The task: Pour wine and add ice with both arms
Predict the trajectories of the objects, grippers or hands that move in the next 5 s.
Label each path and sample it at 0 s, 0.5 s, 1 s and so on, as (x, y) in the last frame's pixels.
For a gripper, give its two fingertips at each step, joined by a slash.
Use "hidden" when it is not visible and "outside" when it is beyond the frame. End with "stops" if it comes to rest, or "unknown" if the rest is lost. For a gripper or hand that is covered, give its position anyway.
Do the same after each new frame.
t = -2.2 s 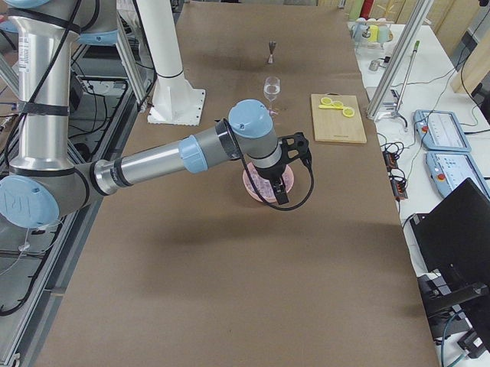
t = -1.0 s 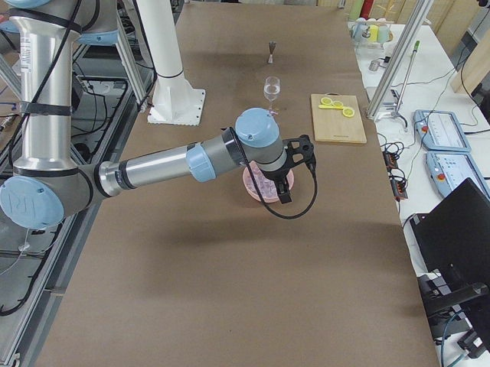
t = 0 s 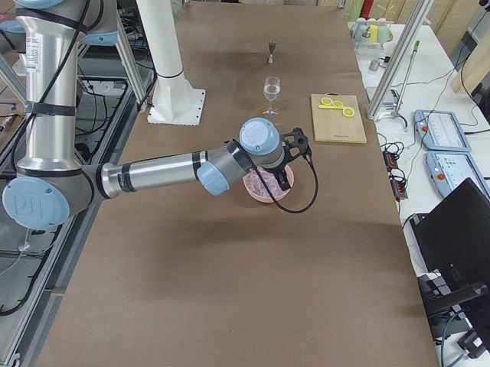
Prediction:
steel jigger: (272, 52) (272, 52) (272, 52) (272, 52) (272, 52) (272, 52) (272, 52) (277, 53) (285, 55) (293, 57) (294, 61)
robot's left gripper: outside (272, 14)/(265, 18) (273, 29)/(264, 34) (270, 35)/(262, 41) (270, 43)/(261, 48) (273, 50)/(265, 56) (274, 53)/(267, 57) (268, 56)/(266, 57) (278, 54)/(275, 55) (294, 62)/(291, 64) (300, 59)/(297, 62)
robot's right gripper: (275, 158)/(285, 182) (270, 155)/(281, 179) (269, 161)/(281, 184) (281, 160)/(290, 182) (284, 152)/(290, 174) (283, 150)/(289, 172) (283, 151)/(290, 173) (284, 151)/(291, 173) (286, 151)/(293, 173) (289, 155)/(294, 177) (292, 159)/(293, 182)

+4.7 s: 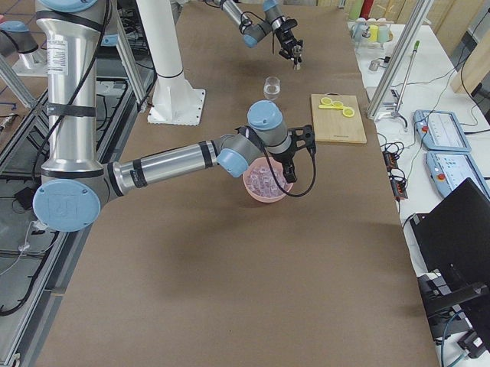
steel jigger: (297, 57) (291, 63) (286, 69) (289, 67) (293, 65) (294, 64) (293, 63) (292, 63) (294, 59) (299, 52) (304, 46)
robot's left gripper: (298, 62)/(294, 64) (298, 63)/(294, 66) (288, 72)/(284, 74) (290, 70)/(287, 73) (295, 68)/(292, 71) (298, 65)/(296, 68) (296, 66)/(294, 68) (295, 66)/(293, 68) (295, 58)/(294, 61) (308, 44)/(306, 47) (309, 40)/(307, 43)

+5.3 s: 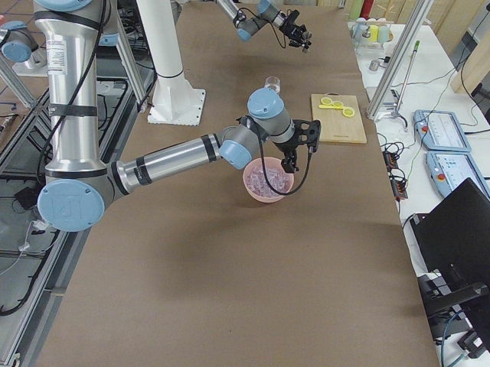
steel jigger: (306, 42) (304, 39) (302, 36) (300, 33) (300, 33) (302, 37) (304, 42) (307, 47) stops
robot's left gripper: (307, 44)/(305, 47) (311, 37)/(310, 39) (303, 36)/(302, 38) (299, 36)/(298, 37) (299, 36)/(298, 37) (298, 37)/(297, 39) (295, 33)/(293, 39) (289, 30)/(286, 36) (291, 19)/(289, 23) (288, 6)/(290, 10) (283, 6)/(284, 9)
robot's right gripper: (301, 145)/(297, 169) (302, 134)/(299, 157) (299, 129)/(298, 152) (298, 125)/(298, 148) (298, 124)/(298, 147) (298, 124)/(298, 147) (298, 124)/(298, 146) (297, 125)/(297, 147) (292, 134)/(293, 155) (277, 154)/(279, 174) (269, 162)/(271, 181)

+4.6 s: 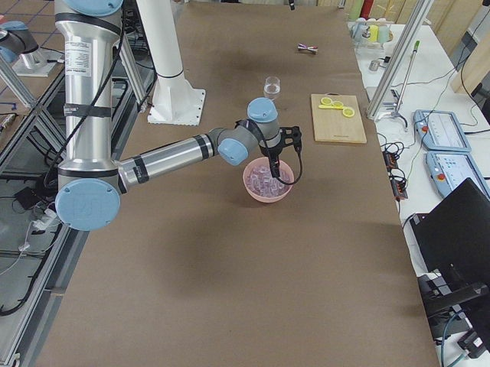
clear ice cube: (269, 185) (269, 185) (269, 185) (269, 185) (269, 184) (270, 172) (273, 130) (275, 91) (274, 85) stops
robot's left gripper: (287, 6)/(289, 10) (282, 5)/(283, 9) (277, 2)/(278, 5) stops
robot's right gripper: (275, 156)/(277, 176) (267, 162)/(270, 181) (264, 163)/(267, 181) (267, 169)/(269, 184) (267, 174)/(268, 186) (268, 176)/(268, 181) (277, 135)/(278, 139) (275, 85)/(275, 90) (273, 72)/(273, 76) (274, 69)/(273, 75) (274, 69)/(273, 85)

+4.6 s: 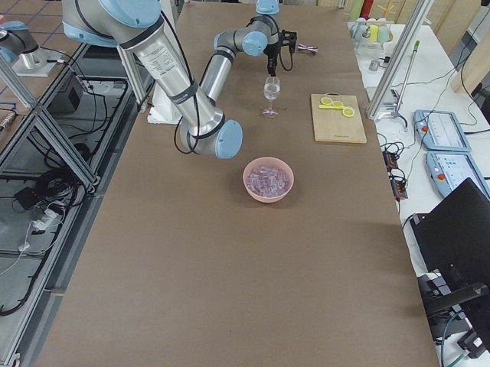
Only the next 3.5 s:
clear ice cube: (273, 77) (272, 83) (272, 88) (272, 93) stops
robot's left gripper: outside/(277, 3) outside/(277, 2) outside outside outside outside stops
robot's right gripper: (274, 68)/(273, 76) (275, 73)/(274, 89) (284, 122)/(289, 139) (292, 180)/(302, 201) (288, 208)/(297, 232) (281, 219)/(289, 244) (281, 223)/(288, 249) (278, 227)/(284, 253)

